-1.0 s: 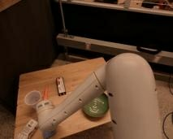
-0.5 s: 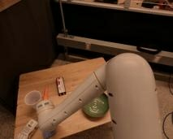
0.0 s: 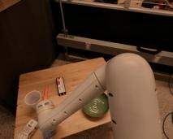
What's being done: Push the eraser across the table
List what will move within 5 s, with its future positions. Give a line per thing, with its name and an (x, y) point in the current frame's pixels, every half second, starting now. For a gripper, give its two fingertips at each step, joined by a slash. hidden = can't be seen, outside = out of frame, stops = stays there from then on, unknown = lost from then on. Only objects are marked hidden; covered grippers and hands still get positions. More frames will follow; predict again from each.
robot's right gripper: (52, 125)/(53, 123) (52, 125)/(53, 123) (52, 125)/(53, 123) (56, 117)/(57, 114) (61, 100)/(62, 98) (52, 91)/(52, 89) (46, 88)/(46, 86) (49, 89)/(49, 87) (60, 82)/(60, 80) (59, 79)/(58, 77) (45, 85)/(45, 83)

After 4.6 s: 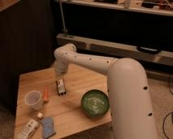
black and white eraser: (61, 86) (61, 86) (61, 86) (61, 86) (61, 86) (61, 86) (63, 86) (67, 85) (72, 83) (79, 82) (86, 83)
robot's right gripper: (57, 79)/(56, 78) (44, 86)/(43, 84) (48, 85)/(48, 83) (52, 83)/(52, 82) (52, 85)/(51, 83) (53, 86)/(53, 85) (56, 87)/(55, 85) (60, 85)/(60, 84) (66, 83)/(66, 81) (73, 82)/(73, 81) (77, 82)/(77, 81)

